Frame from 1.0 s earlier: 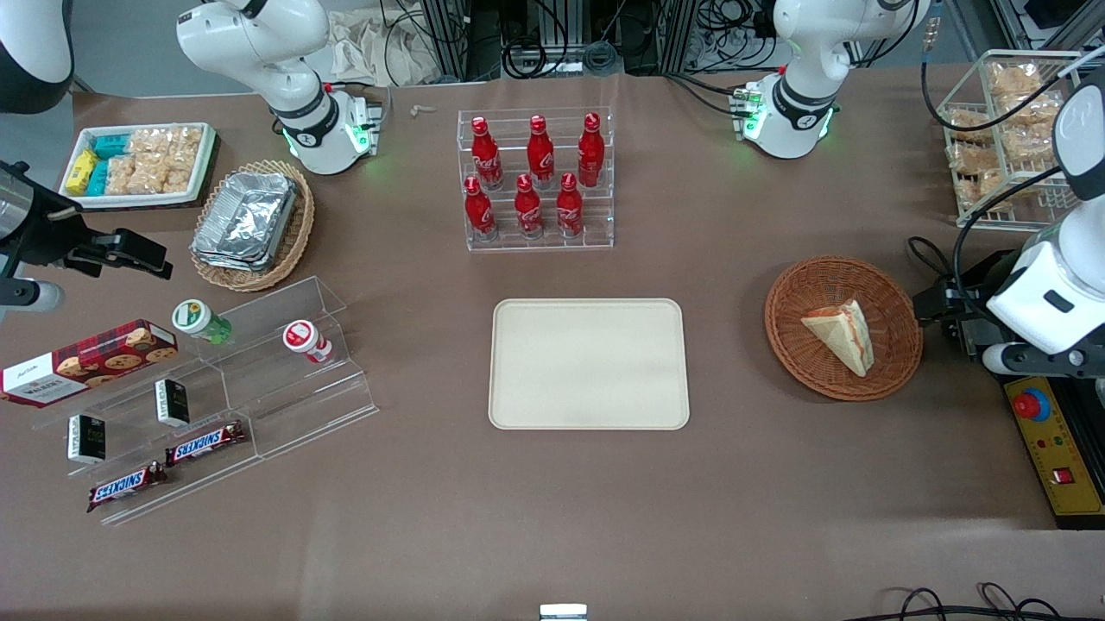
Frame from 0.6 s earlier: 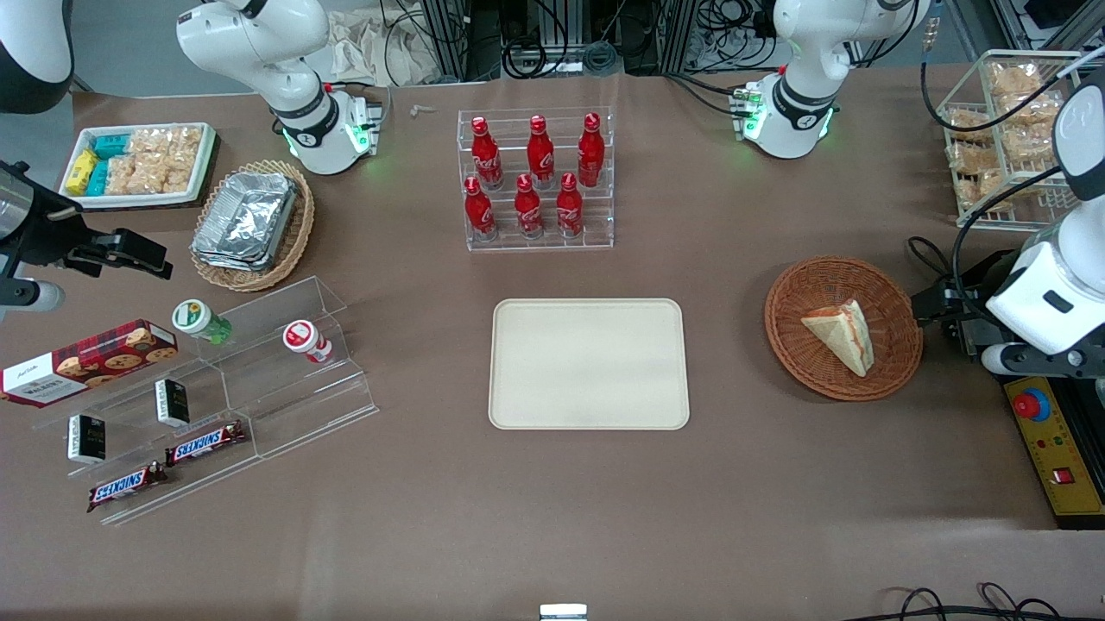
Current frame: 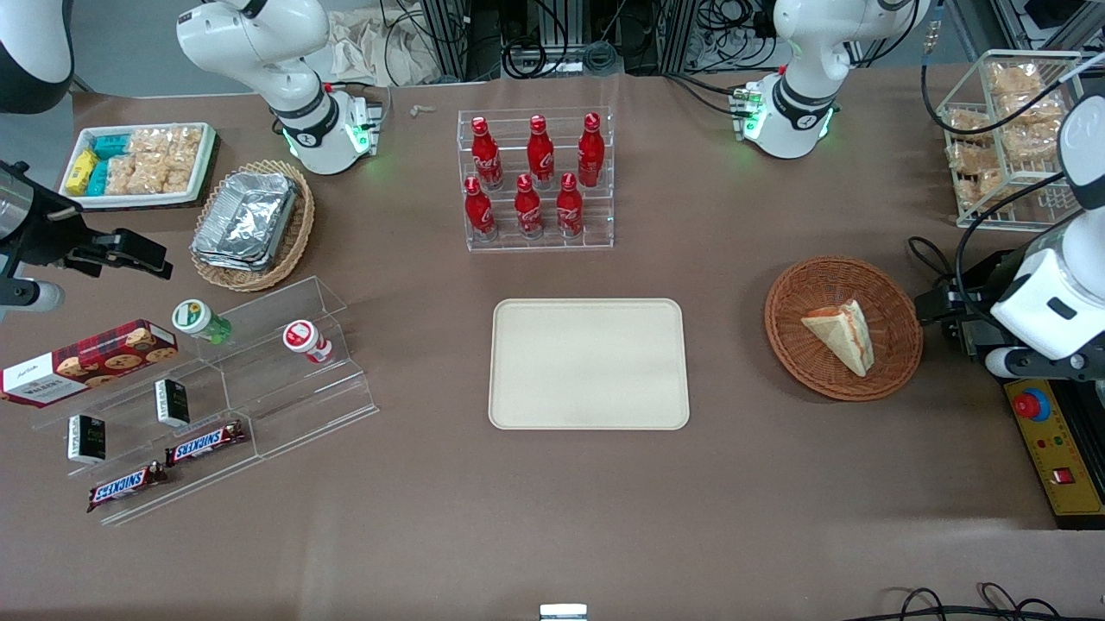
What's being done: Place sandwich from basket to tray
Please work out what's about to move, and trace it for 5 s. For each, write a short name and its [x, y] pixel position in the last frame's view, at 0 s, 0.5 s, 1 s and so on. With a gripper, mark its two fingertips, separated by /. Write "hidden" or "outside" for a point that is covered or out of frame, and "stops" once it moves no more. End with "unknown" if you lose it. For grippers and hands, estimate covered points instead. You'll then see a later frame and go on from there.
triangular sandwich: [843, 335] [843, 335] [843, 335] [843, 335] [843, 335] [843, 335] [843, 335] [847, 337] [852, 340] [815, 347] [755, 348]
gripper: [922, 321]/[996, 321] [921, 314]/[990, 312] [899, 304]/[959, 296] [860, 314]/[911, 299] [836, 322]/[878, 301] [832, 329]/[871, 305] [830, 331]/[861, 308] [837, 325]/[849, 316] [859, 324]/[867, 318] [822, 328]/[830, 324] [753, 328]/[762, 326]

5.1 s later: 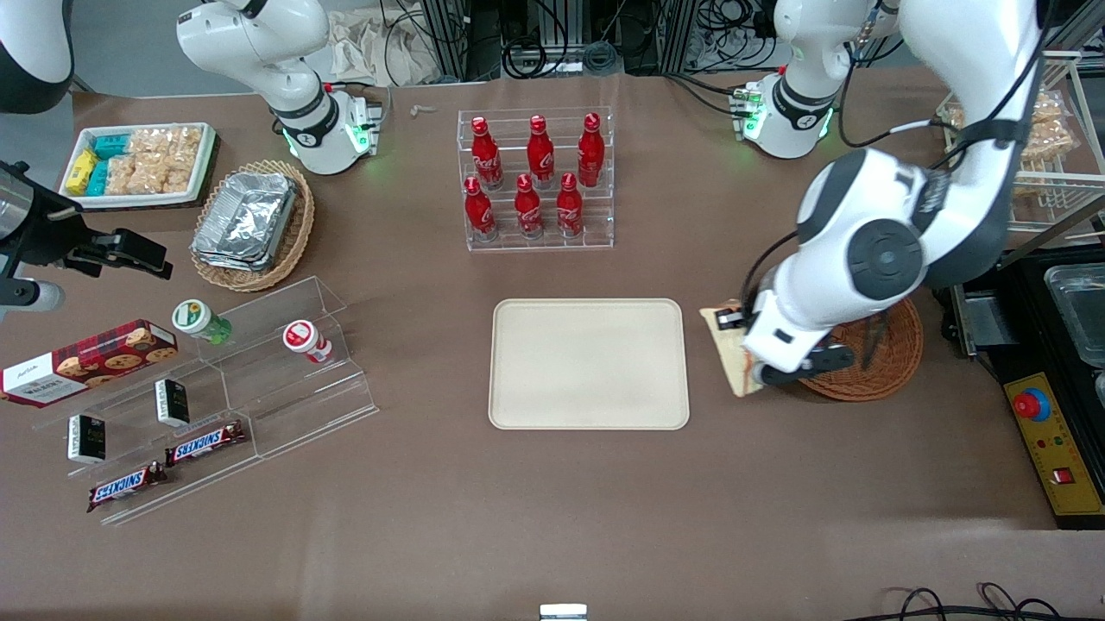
triangular sandwich: [735, 347] [684, 350] hidden [660, 367] stops
gripper: [732, 325]/[740, 323] [666, 325]/[674, 324] [658, 339]/[666, 338] [658, 346]/[670, 345] [646, 353]/[691, 349] [702, 354]/[756, 347] [791, 342]/[852, 327] [830, 334]/[894, 318] [860, 332]/[928, 320] [885, 323]/[954, 315] [896, 321]/[965, 312]

